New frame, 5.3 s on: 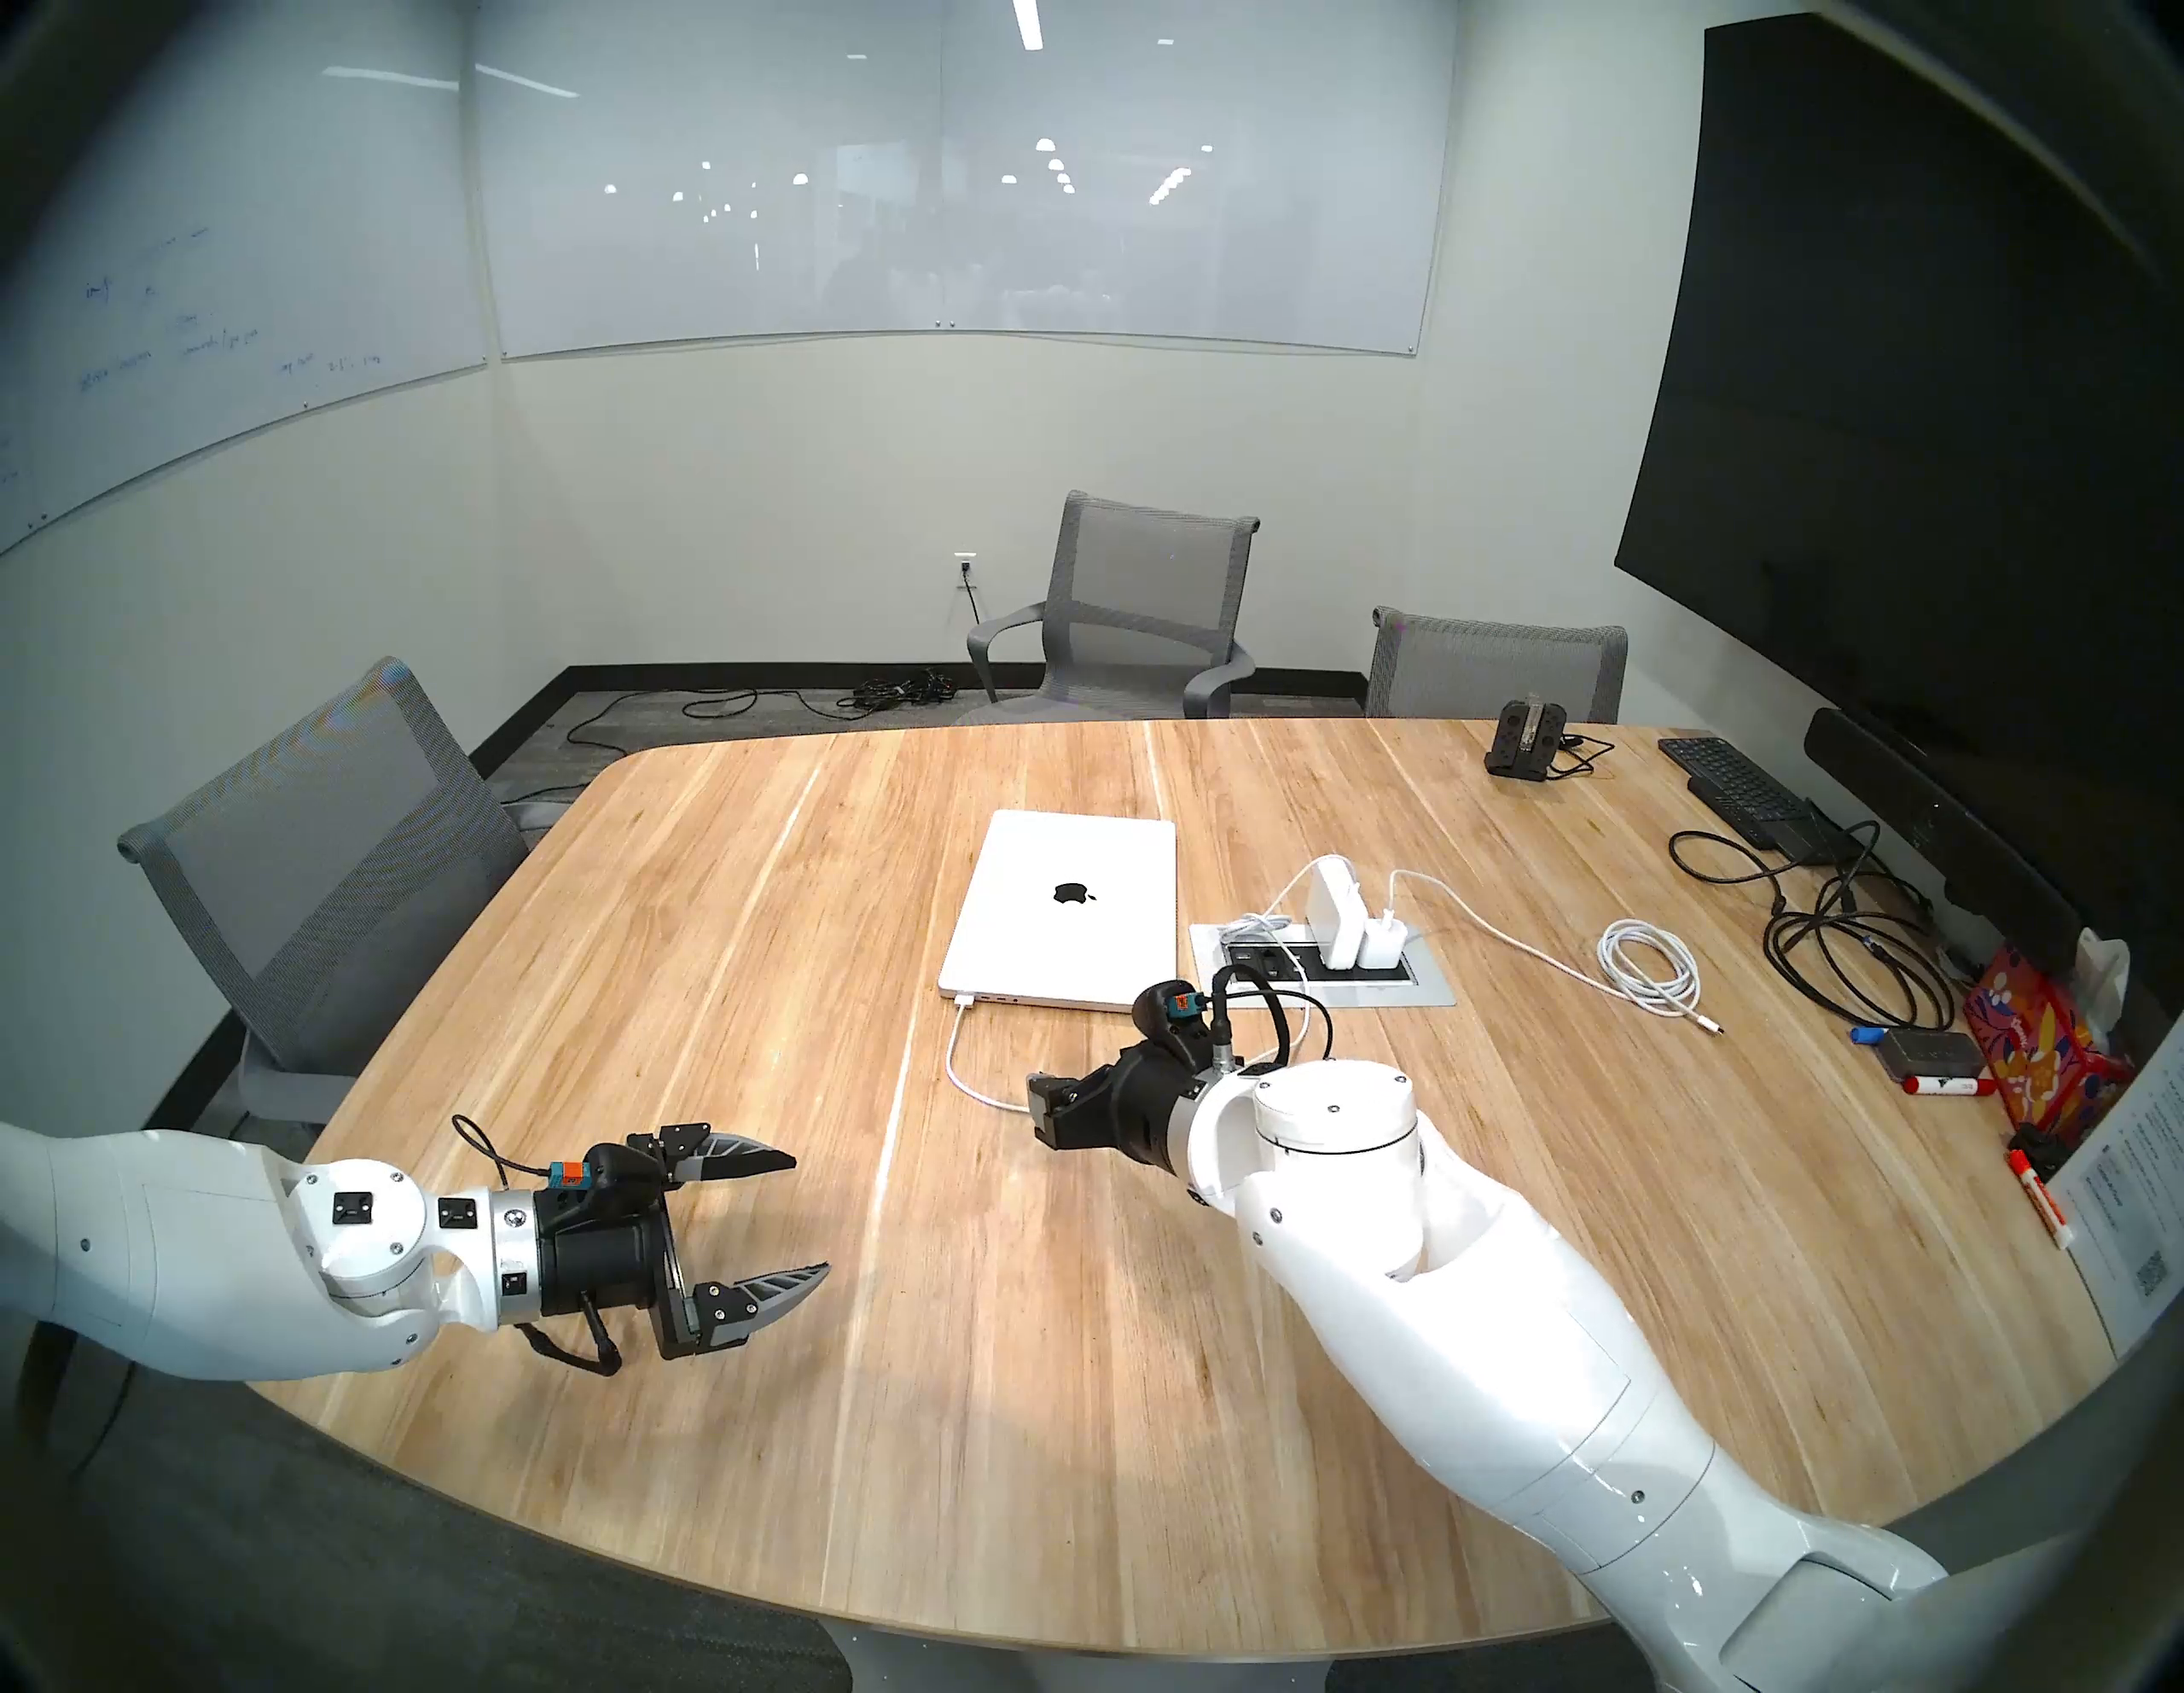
robot's right gripper: (1119, 1055)/(1034, 1081) (1159, 1066)/(1077, 1102) (1202, 1066)/(1123, 1110) (1242, 1079)/(1169, 1136) (1278, 1096)/(1209, 1162) (1289, 1110)/(1224, 1183) (1312, 1119)/(1250, 1200) (1324, 1125)/(1262, 1206) (1357, 1102)/(1291, 1179) (1379, 1093)/(1314, 1172) (1381, 1095)/(1316, 1175)

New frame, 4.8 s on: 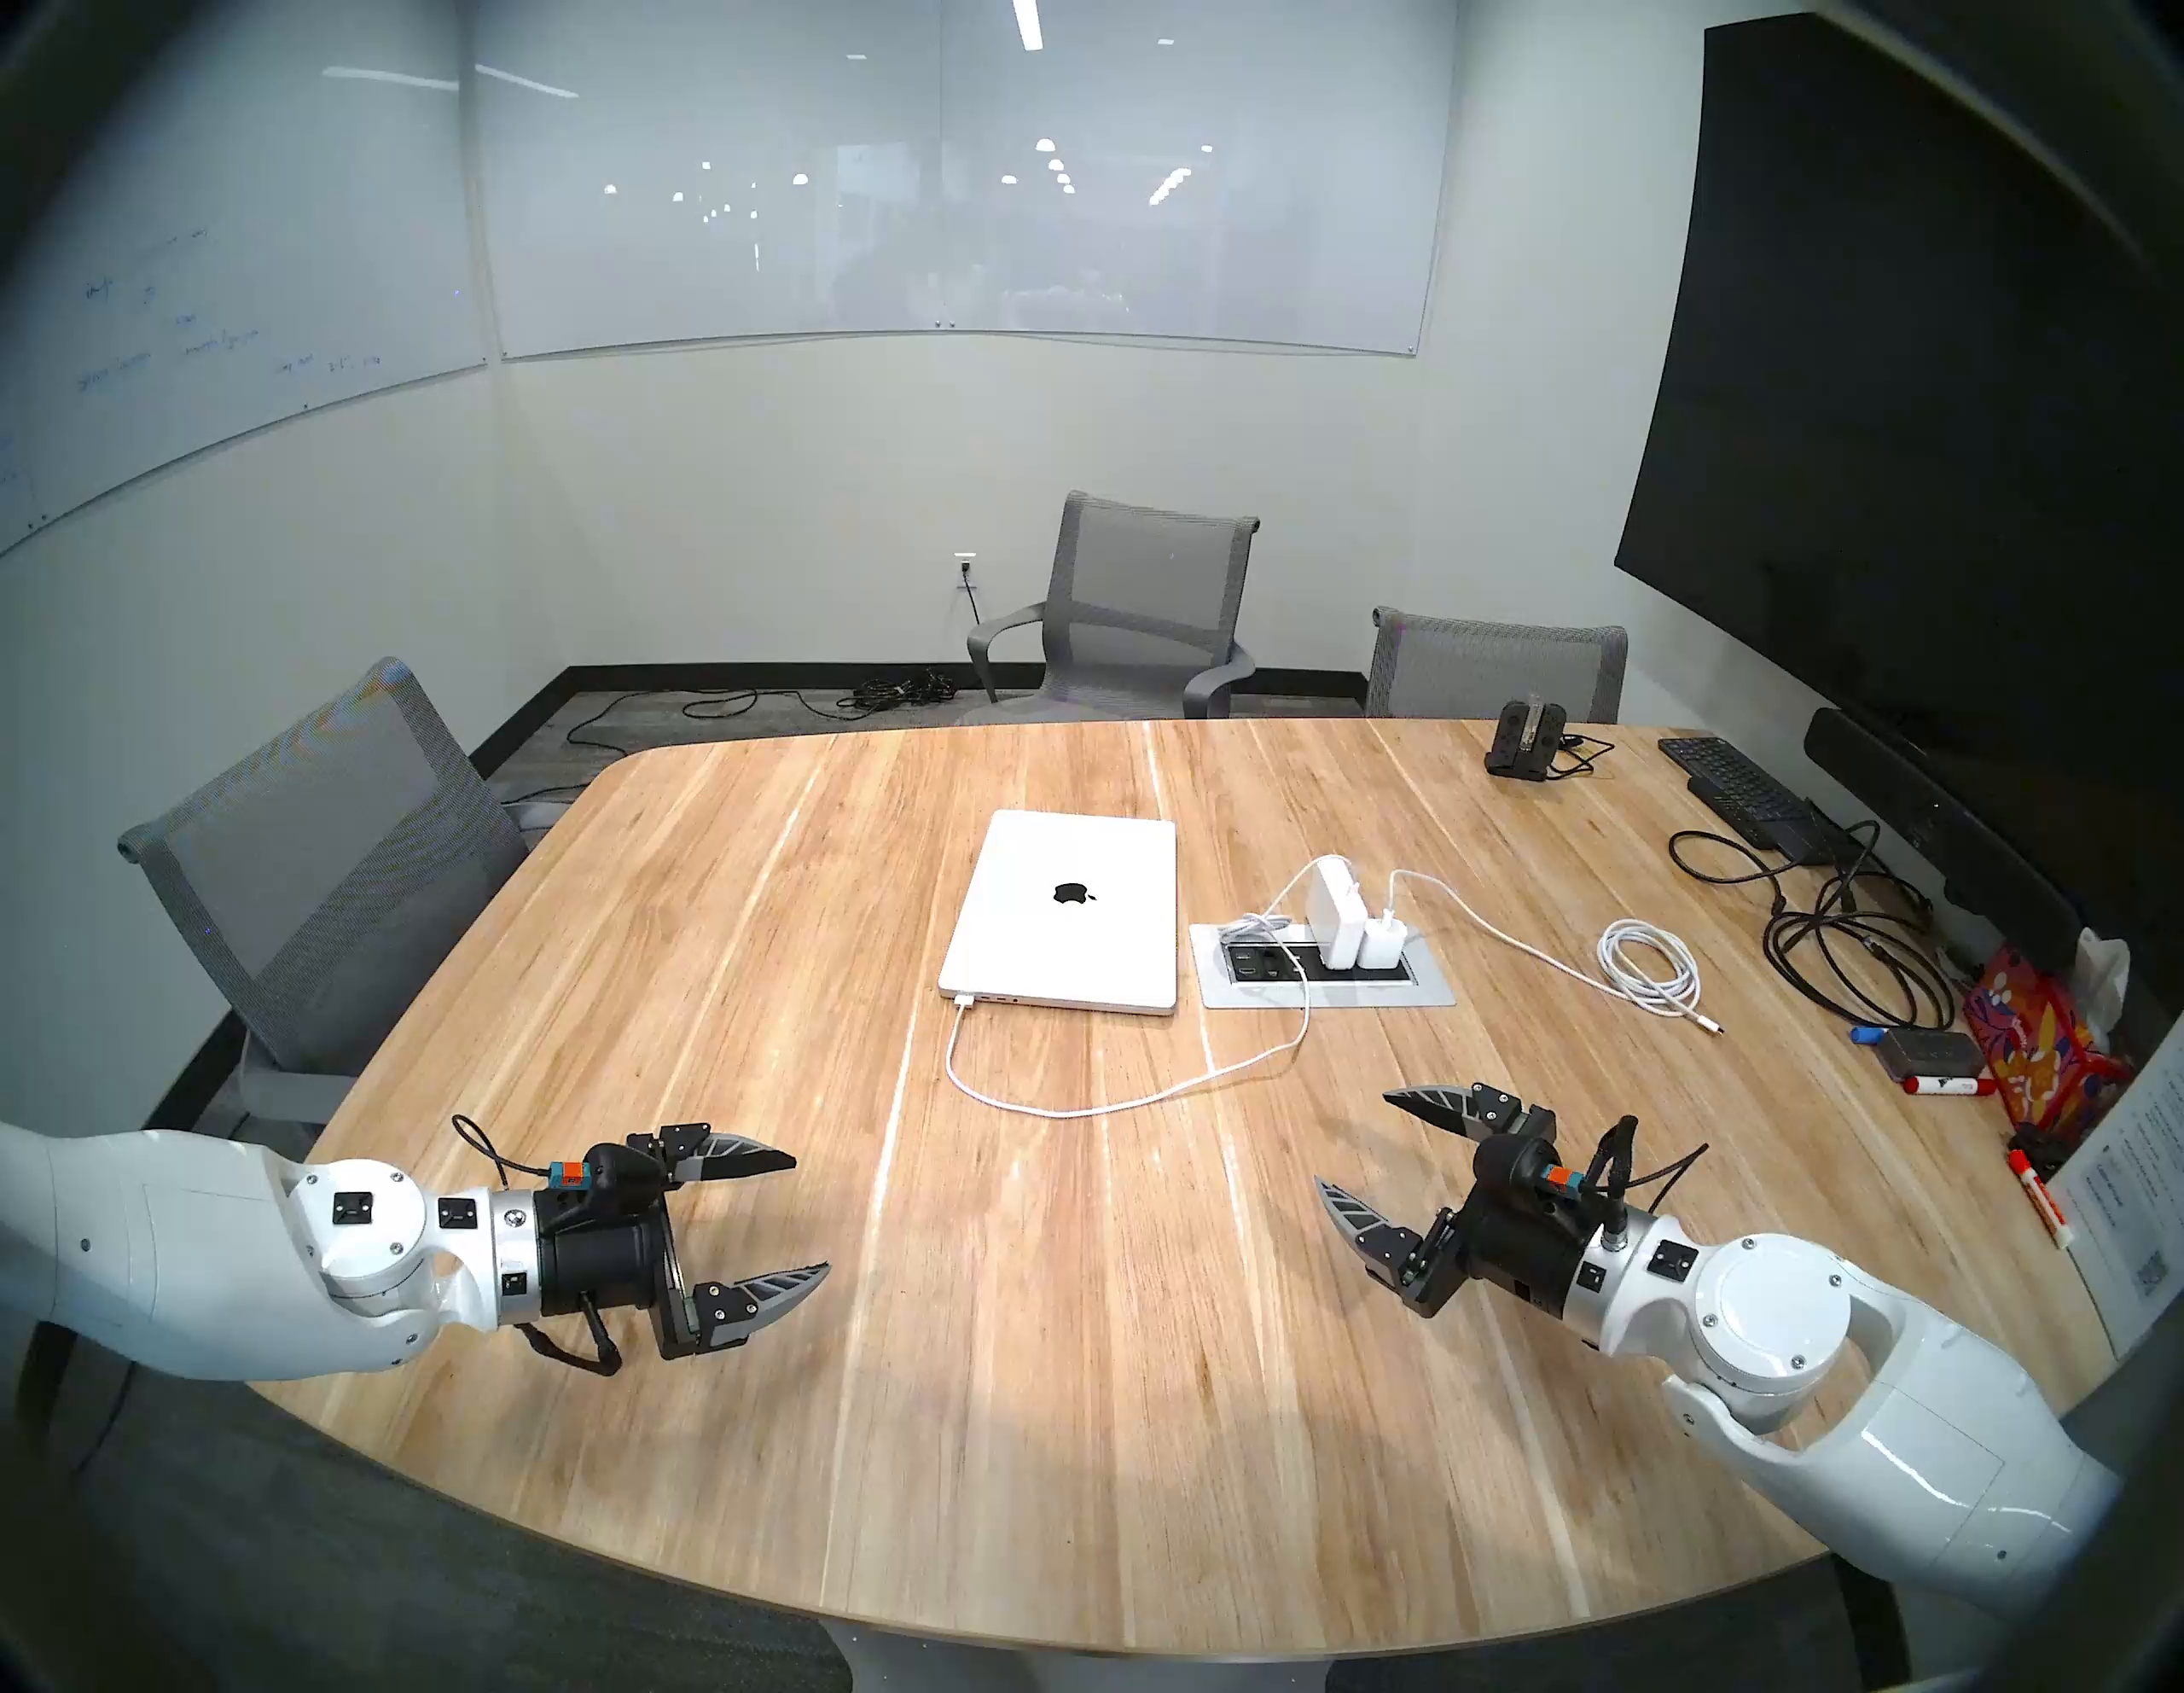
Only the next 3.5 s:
robot's right gripper: (1381, 1097)/(1316, 1177) (1382, 1093)/(1317, 1173) (1382, 1092)/(1317, 1172) (1382, 1092)/(1317, 1172) (1329, 1122)/(1274, 1214) (1299, 1105)/(1248, 1199) (1291, 1082)/(1240, 1176) (1298, 1073)/(1247, 1165)

